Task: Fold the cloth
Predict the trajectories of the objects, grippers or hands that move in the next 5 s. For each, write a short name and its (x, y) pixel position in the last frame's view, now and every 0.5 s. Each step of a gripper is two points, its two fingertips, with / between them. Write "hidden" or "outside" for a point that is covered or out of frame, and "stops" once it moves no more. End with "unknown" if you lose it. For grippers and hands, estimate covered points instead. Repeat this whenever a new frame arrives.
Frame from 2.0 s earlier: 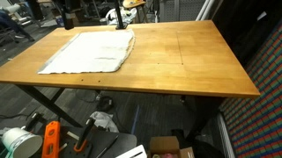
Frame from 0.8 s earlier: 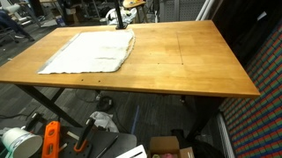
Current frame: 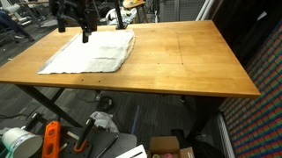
gripper: (85, 42)/(63, 33) (112, 49)/(95, 41) (127, 55)/(110, 47) (133, 60)/(116, 53) (132, 64)/(115, 57) (129, 64)/(111, 58) (123, 66)/(109, 61) (115, 66)/(111, 65) (112, 65)/(109, 64) (108, 59)/(105, 58) (102, 54)/(99, 53)

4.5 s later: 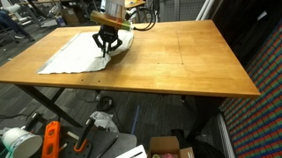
white cloth: (89, 52) (87, 52) (84, 51) (82, 51) (81, 51) (80, 51) (79, 51) (78, 51) (77, 51) (75, 52) (75, 52)
gripper: (107, 58)/(105, 58) (102, 54)/(99, 53) (94, 55)/(91, 55) (81, 55)/(79, 55) (74, 56)/(71, 56) (69, 57)/(66, 57) (66, 57)/(64, 57) (62, 60)/(59, 60) (57, 61)/(55, 61) (52, 61)/(49, 61) (48, 63)/(46, 63)

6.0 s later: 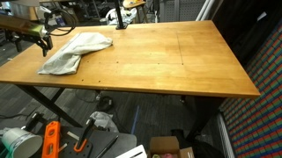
white cloth: (74, 52) (74, 52) (74, 52) (74, 52) (74, 52) (74, 52) (74, 52) (73, 51) (72, 50) (71, 49) (70, 47)
gripper: (44, 56)/(21, 52) (73, 30)/(54, 24) (98, 33)/(83, 26) (110, 33)/(97, 25) (114, 38)/(102, 33) (112, 45)/(103, 42) (109, 45)/(107, 44) (104, 39)/(104, 39) (92, 30)/(91, 30) (79, 26)/(79, 26) (66, 25)/(65, 24)

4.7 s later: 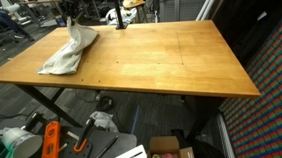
gripper: (73, 26)/(72, 25) (60, 22)/(59, 22) (61, 19)/(60, 18) (62, 21)/(61, 21) (60, 19)/(60, 19) (67, 22)/(66, 21) (71, 27)/(69, 25) (68, 28)/(60, 22) (74, 24)/(61, 18) (85, 33)/(74, 29) (93, 38)/(82, 34)

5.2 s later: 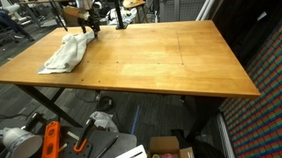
gripper: (96, 37)/(86, 34) (103, 35)/(93, 32) (105, 35)/(95, 31) (100, 34)/(90, 30) (91, 38)/(78, 35) (79, 48)/(63, 45) (67, 54)/(49, 52) (62, 60)/(43, 59) (68, 57)/(50, 55) (71, 55)/(55, 56) (58, 54)/(43, 56)

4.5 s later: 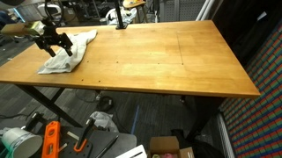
gripper: (71, 55)/(55, 56) (57, 54)/(42, 56) (51, 56)/(36, 58) (51, 61)/(36, 62) (51, 66)/(44, 67) (51, 65)/(50, 65) (43, 64)/(40, 64) (36, 63)/(31, 63) (46, 59)/(35, 61) (51, 63)/(42, 65) (51, 63)/(49, 63)

